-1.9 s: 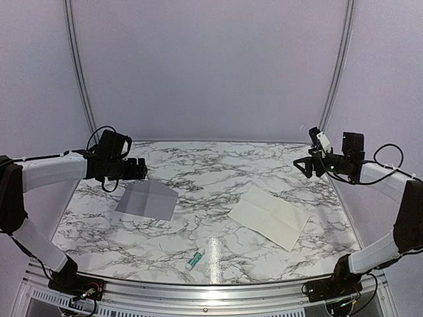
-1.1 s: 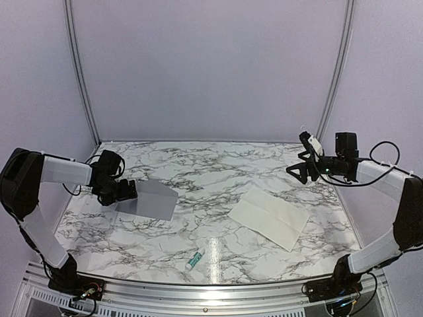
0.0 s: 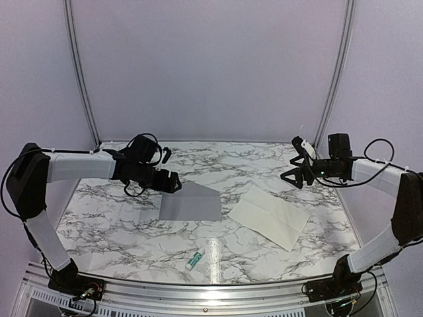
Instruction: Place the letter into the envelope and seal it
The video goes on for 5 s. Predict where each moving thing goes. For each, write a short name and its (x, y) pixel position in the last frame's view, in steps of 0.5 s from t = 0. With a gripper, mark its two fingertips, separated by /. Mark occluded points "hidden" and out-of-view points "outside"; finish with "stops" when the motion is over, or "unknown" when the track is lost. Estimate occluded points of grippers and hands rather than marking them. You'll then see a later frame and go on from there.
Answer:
gray envelope: (190, 202) (190, 202) (193, 197) (197, 189) (200, 181) (206, 195) (210, 205) (213, 207) (216, 209) stops
robot's left gripper: (160, 184)/(180, 187) (172, 174)/(187, 182) (181, 188)/(186, 190) (190, 195)/(191, 195) (191, 162)/(191, 162) (195, 183)/(195, 183) (201, 192)/(201, 192) (201, 192)/(201, 192) (202, 190)/(203, 197) (206, 199)/(206, 201) (206, 201)/(206, 201)
robot's right gripper: (281, 176)/(290, 163) (281, 177)/(289, 162) (280, 179)/(288, 165) (279, 182)/(287, 169) (277, 179)/(283, 166) (257, 162)/(258, 147) (236, 190)/(233, 176) (230, 192)/(230, 191) (229, 188)/(229, 188) (228, 189)/(228, 188) (230, 190)/(228, 184)

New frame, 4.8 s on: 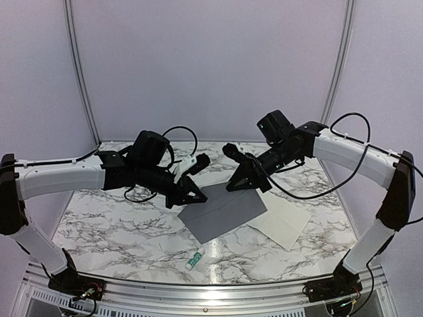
gray envelope: (222, 211) (209, 204) (196, 198) (195, 200) stops
robot's left gripper: (206, 200)/(206, 200) (196, 182)/(196, 182) (182, 189)/(182, 189) (164, 183)/(176, 179) (196, 195)/(211, 195) (219, 189)/(240, 185) (232, 194)/(251, 192) (217, 210)/(236, 208) (229, 222)/(248, 218) (235, 227)/(253, 222) (231, 211)/(248, 204)
robot's right gripper: (227, 189)/(227, 189) (263, 164)/(263, 154) (283, 194)/(289, 185) (288, 203)/(296, 193) (272, 224)/(280, 201) (280, 211)/(290, 193) (289, 217)/(299, 200) (289, 208)/(301, 192) (287, 197)/(299, 189) (285, 209)/(294, 203) (283, 219)/(288, 212)

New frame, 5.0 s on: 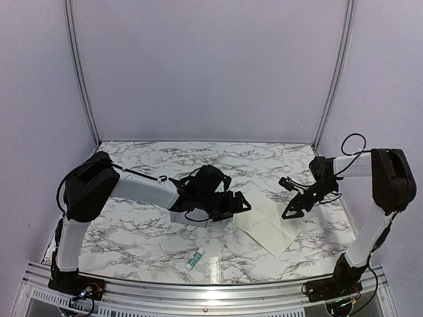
cream paper letter: (267, 221) (259, 226) (259, 226) (259, 225) (258, 222) (257, 219) (257, 216) (255, 212) (256, 209) (252, 200) (241, 202)
robot's left gripper: (232, 215)/(249, 208) (216, 206)/(234, 200) (220, 231)/(238, 224) (235, 238)/(252, 227) (235, 219)/(247, 205) (229, 220)/(240, 208) (231, 210)/(238, 200) (234, 203)/(235, 202) (239, 198)/(239, 198) (243, 182)/(243, 182) (237, 179)/(237, 179)
robot's right gripper: (283, 218)/(289, 211) (286, 219)/(290, 214) (282, 212)/(287, 208) (280, 215)/(284, 211) (278, 218)/(282, 214) (278, 218)/(281, 214) (278, 218)/(281, 214) (277, 218)/(281, 215) (285, 209)/(289, 205) (296, 172)/(302, 159) (293, 155)/(293, 142)

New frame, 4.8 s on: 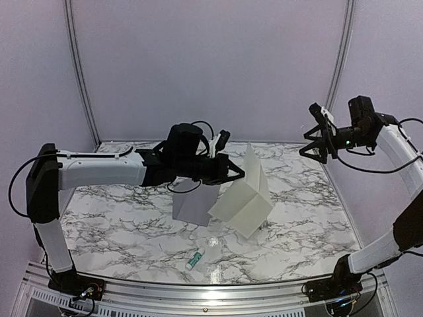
cream paper letter: (245, 195) (235, 211) (235, 218) (239, 211) (246, 210) (246, 211) (236, 209) (236, 209) (236, 206) (237, 194) (237, 192)
robot's left gripper: (243, 175)/(243, 175) (232, 192)/(232, 192) (237, 202)/(237, 202) (234, 198)/(234, 199) (215, 201)/(221, 216) (220, 208)/(220, 208) (224, 202)/(224, 202) (229, 192)/(229, 192) (228, 189)/(228, 189) (228, 176)/(228, 176) (227, 178)/(227, 178)
robot's right gripper: (300, 153)/(305, 138) (284, 170)/(282, 155) (269, 194)/(264, 181) (265, 204)/(265, 203) (267, 204)/(267, 204) (267, 205)/(267, 205) (279, 167)/(275, 156) (270, 187)/(266, 169) (259, 208)/(253, 192) (256, 207)/(252, 198) (252, 200)/(252, 197)

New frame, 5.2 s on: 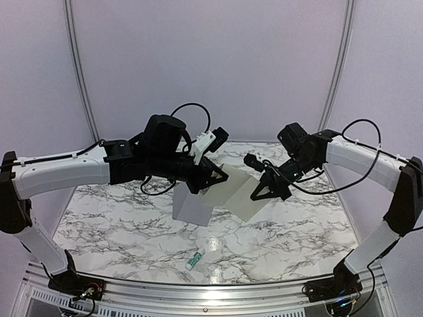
cream paper letter: (237, 192) (242, 192) (248, 192) (249, 195) (249, 203) (258, 212) (263, 215) (260, 209) (256, 205) (252, 200) (253, 193)
robot's left gripper: (227, 178)/(227, 178) (196, 152)/(211, 168) (182, 156)/(207, 164) (197, 152)/(219, 162) (244, 188)/(252, 204) (258, 195)/(259, 201) (256, 199)/(258, 206) (255, 200)/(256, 203) (247, 206)/(247, 207) (248, 195)/(249, 196) (252, 186)/(253, 186)
robot's right gripper: (252, 198)/(252, 198) (253, 189)/(253, 189) (261, 184)/(261, 184) (262, 192)/(262, 191) (258, 196)/(258, 196) (259, 200)/(259, 200) (259, 202)/(259, 201) (260, 202)/(259, 200) (280, 185)/(277, 174) (276, 189)/(269, 171) (264, 194)/(261, 190)

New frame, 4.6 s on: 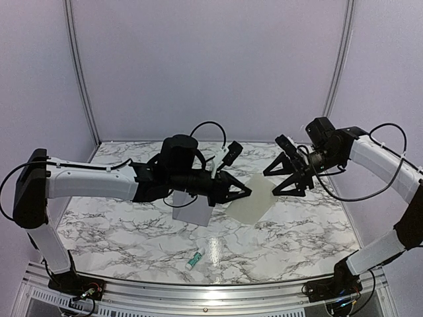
cream paper letter: (252, 199) (253, 192) (254, 197) (255, 196) (254, 178) (256, 162) (258, 158) (258, 160) (264, 175) (269, 189) (269, 193)
robot's left gripper: (250, 193)/(250, 193) (252, 185)/(253, 186) (249, 183)/(254, 189) (258, 189)/(259, 190) (255, 176)/(255, 176) (255, 146)/(255, 146) (255, 148)/(255, 148) (255, 151)/(256, 151) (208, 163)/(219, 165) (167, 178)/(180, 178) (168, 192)/(177, 190)
robot's right gripper: (274, 193)/(265, 175) (263, 194)/(262, 192) (263, 198)/(263, 198) (264, 199)/(263, 198) (276, 176)/(272, 168) (272, 165)/(265, 156) (265, 162)/(260, 157) (260, 160)/(260, 160) (272, 168)/(272, 168) (272, 193)/(272, 193) (273, 195)/(273, 195)

